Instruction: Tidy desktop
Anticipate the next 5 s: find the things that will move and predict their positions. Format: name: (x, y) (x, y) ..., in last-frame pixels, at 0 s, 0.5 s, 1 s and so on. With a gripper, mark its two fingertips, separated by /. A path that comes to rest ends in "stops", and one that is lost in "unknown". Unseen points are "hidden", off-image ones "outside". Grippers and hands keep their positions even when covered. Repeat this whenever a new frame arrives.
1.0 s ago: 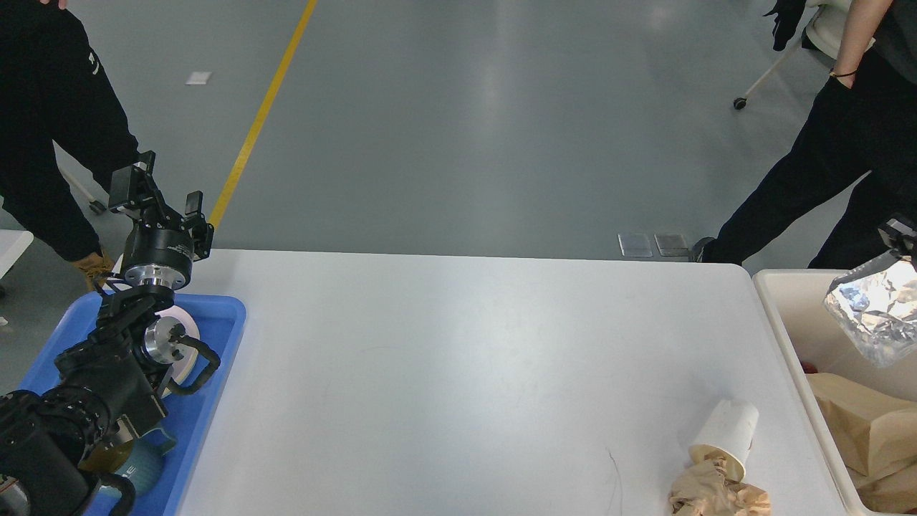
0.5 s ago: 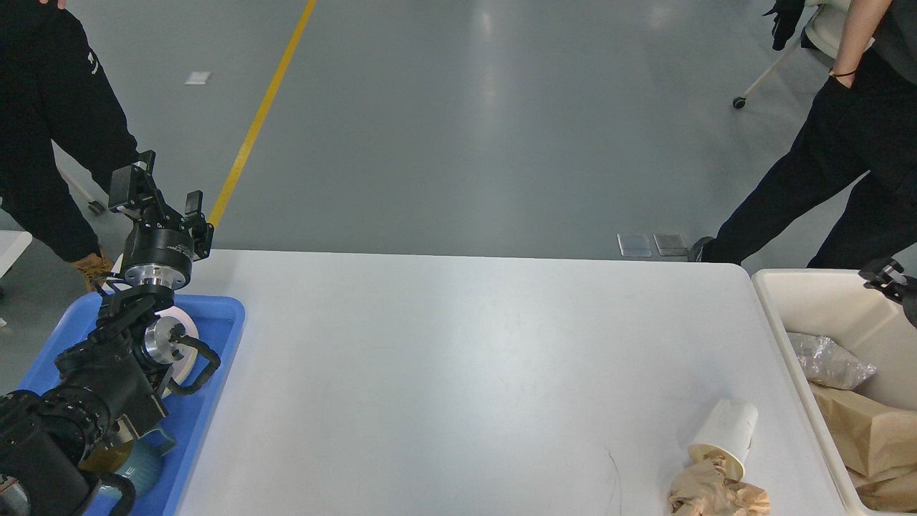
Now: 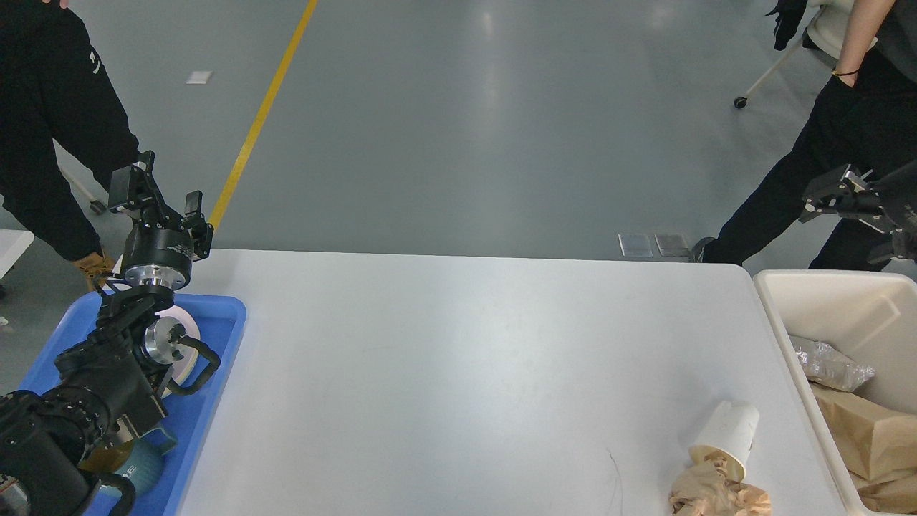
white paper cup: (725, 437) (725, 437) (724, 437) (722, 436) (719, 423) (759, 334) (846, 256) (889, 288) (845, 354) (830, 377) (830, 377)
robot's right gripper: (807, 213)/(871, 249) (767, 273)/(833, 308) (720, 388)/(775, 426) (704, 404)/(749, 435) (719, 415)/(719, 415) (770, 271)/(770, 271) (849, 175)/(849, 175) outside outside (784, 264)/(849, 293) (695, 341)/(768, 370)

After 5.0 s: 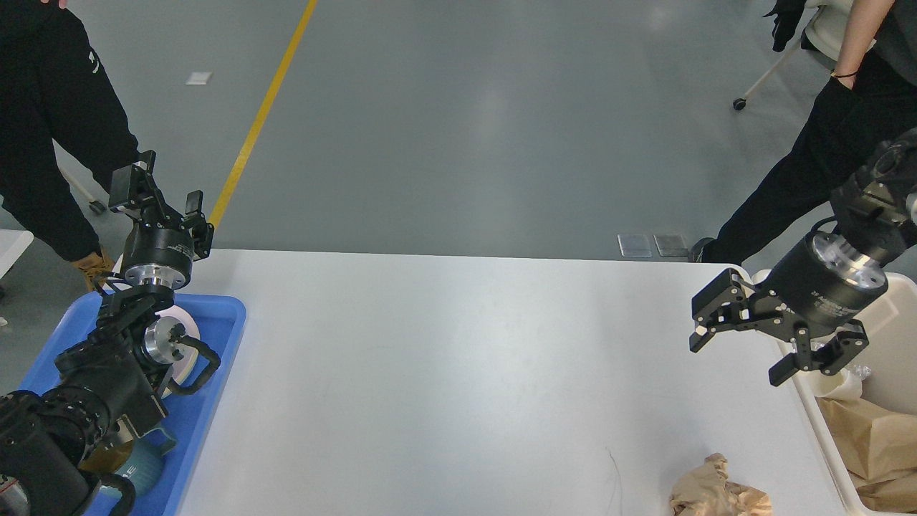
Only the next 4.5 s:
crumpled brown paper ball: (718, 492) (718, 492) (716, 493) (711, 482) (707, 427) (738, 278) (822, 194) (897, 289) hidden hidden
robot's right gripper: (694, 347)/(767, 376) (686, 472)/(754, 508) (665, 486)/outside (671, 467)/(714, 501) (686, 444)/(686, 444) (723, 234)/(723, 234) (825, 167)/(825, 167) (910, 259)/outside (881, 311)/(902, 367) (850, 170)/(810, 219)

